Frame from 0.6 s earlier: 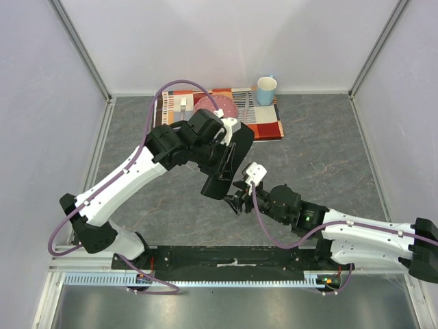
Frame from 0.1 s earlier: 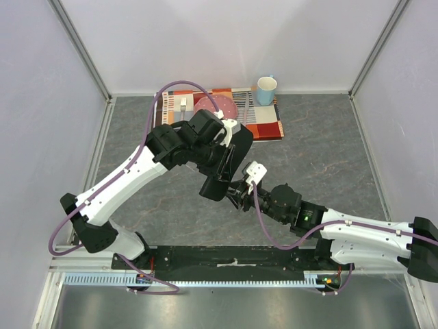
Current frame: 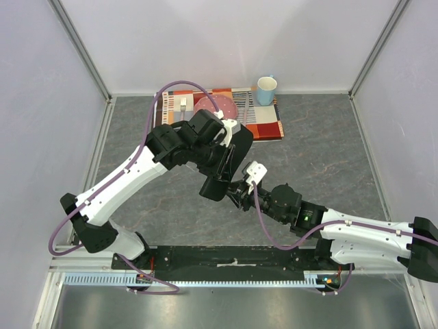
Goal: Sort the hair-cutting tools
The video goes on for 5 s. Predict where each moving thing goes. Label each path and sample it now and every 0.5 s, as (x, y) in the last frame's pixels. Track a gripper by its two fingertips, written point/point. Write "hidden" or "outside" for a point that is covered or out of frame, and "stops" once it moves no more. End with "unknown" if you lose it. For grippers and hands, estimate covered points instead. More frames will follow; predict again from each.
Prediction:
black zippered case: (227, 162) (225, 165) (224, 167) (223, 166) (221, 163) (221, 163) (222, 163) (220, 166) (222, 174) (223, 183) (225, 190)
robot's left gripper: (224, 176)/(230, 179) (224, 177)/(230, 180) (222, 182)/(228, 185) (220, 183)/(227, 186) (218, 175)/(224, 179) (217, 175)/(223, 178) (217, 175)/(224, 178) (216, 178)/(222, 182) (217, 192)/(223, 196) (222, 197)/(227, 202) (228, 204)/(232, 209)
robot's right gripper: (221, 191)/(225, 186) (226, 190)/(226, 190) (235, 188)/(235, 188) (226, 201)/(232, 190) (217, 205)/(224, 194) (211, 200)/(217, 190) (210, 192)/(211, 191) (214, 190)/(214, 190) (234, 180)/(234, 180) (256, 167)/(256, 167) (265, 165)/(265, 165)

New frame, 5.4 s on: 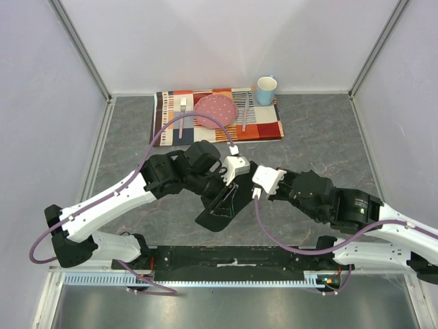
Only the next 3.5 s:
black zippered case: (228, 196) (227, 206) (227, 214) (232, 216) (241, 188) (251, 185) stops
robot's left gripper: (230, 210)/(233, 215) (225, 221)/(227, 227) (225, 226)/(227, 231) (227, 225)/(230, 230) (233, 197)/(237, 201) (244, 195)/(248, 199) (240, 182)/(256, 191) (208, 143)/(231, 151)
robot's right gripper: (270, 170)/(270, 170) (258, 175)/(258, 175) (254, 177)/(254, 177) (260, 178)/(265, 163) (261, 184)/(286, 169) (257, 192)/(282, 183) (255, 194)/(280, 186) (246, 182)/(273, 174)

